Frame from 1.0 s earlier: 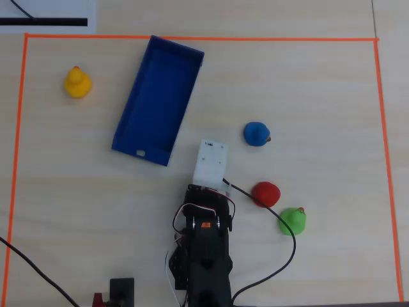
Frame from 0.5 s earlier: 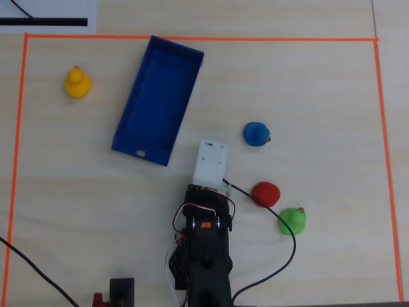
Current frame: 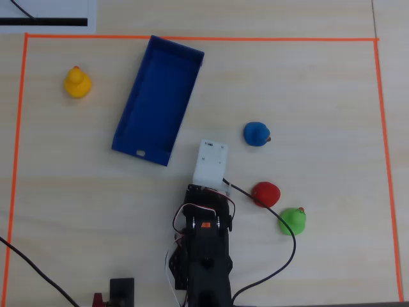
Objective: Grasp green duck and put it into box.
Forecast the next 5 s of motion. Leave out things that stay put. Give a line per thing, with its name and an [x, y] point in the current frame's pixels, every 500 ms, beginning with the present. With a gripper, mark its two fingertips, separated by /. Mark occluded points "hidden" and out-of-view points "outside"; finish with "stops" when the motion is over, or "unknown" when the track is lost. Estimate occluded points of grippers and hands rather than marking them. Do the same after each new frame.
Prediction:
green rubber duck: [293, 221] [293, 221] hidden hidden [293, 221] hidden [293, 221] [293, 221] hidden [293, 217] [213, 132]
gripper: [203, 191]/[203, 191] [203, 191]/[203, 191] [245, 176]/[245, 176] [329, 200]/[319, 175] [328, 224]/[319, 196] [321, 228]/[312, 199] [312, 229]/[302, 201] [307, 232]/[296, 204] [302, 232]/[296, 219] [302, 216]/[300, 210] [214, 141]/[210, 136]

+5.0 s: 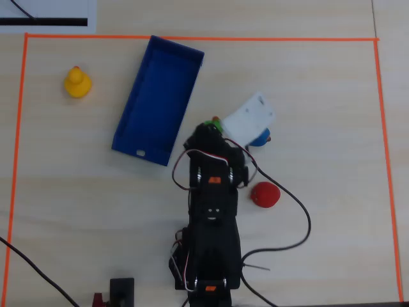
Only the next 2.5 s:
green rubber duck: [213, 132] [195, 133] [177, 135] [163, 136] stops
gripper: [214, 141]/[210, 136] [162, 111]/[156, 106] [185, 121]/[168, 107] [201, 169]/[201, 169] [204, 191]/[204, 191] [204, 192]/[203, 191]

